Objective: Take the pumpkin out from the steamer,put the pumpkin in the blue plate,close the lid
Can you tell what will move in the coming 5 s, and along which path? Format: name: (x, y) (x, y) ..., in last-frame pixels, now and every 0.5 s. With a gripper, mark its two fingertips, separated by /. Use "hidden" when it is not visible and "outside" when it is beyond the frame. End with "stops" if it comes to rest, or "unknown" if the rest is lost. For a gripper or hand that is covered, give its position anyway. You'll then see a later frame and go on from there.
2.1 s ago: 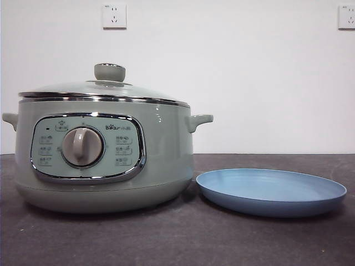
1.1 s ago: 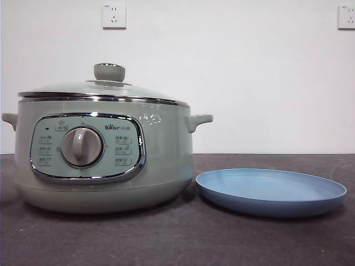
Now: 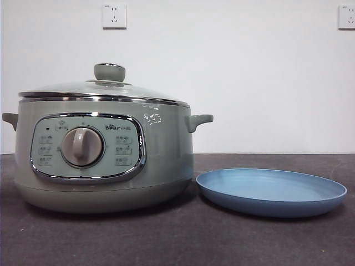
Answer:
glass steamer lid: (104, 90) (104, 90) (104, 90) (104, 90) (104, 90) (104, 90) (102, 74) (79, 30) hidden hidden hidden
left gripper: outside outside (59, 9)/(83, 0) (95, 55)/(125, 44) (102, 76)/(132, 73) (103, 77)/(126, 77) (100, 59)/(124, 59) outside outside outside outside
right gripper: outside outside outside outside outside outside outside (252, 0)/(282, 28) (185, 18)/(225, 45) (100, 70)/(151, 89) (86, 122)/(133, 126)

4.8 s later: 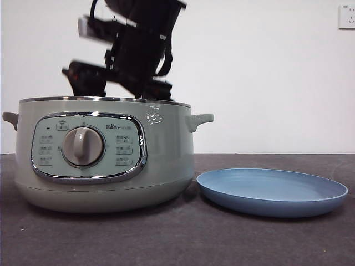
glass steamer lid: hidden hidden hidden hidden hidden hidden hidden (63, 23) (76, 56) (96, 79) (105, 88)
orange pumpkin: hidden hidden (264, 12) (294, 93) (269, 163) (268, 175) (273, 177) stops
left gripper: outside outside outside outside outside outside outside outside (64, 36)/(96, 35) (91, 63)/(118, 61) (101, 76)/(128, 73)
right gripper: (83, 127)/(135, 135) (94, 111)/(132, 110) (243, 4)/(289, 3) (268, 94)/(320, 82) (245, 161)/(293, 154) (243, 156)/(292, 152) (244, 96)/(297, 102) (244, 64)/(300, 75) outside outside outside

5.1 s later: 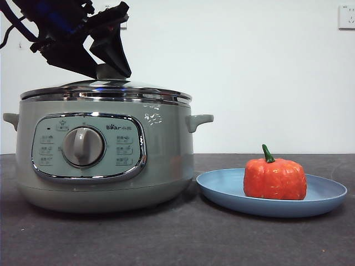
left gripper: (101, 78)/(129, 76) (100, 80)/(127, 79) (96, 79)/(126, 78) (77, 49)/(110, 43) (48, 19)/(77, 10) (0, 56)/(32, 43) outside outside outside outside outside

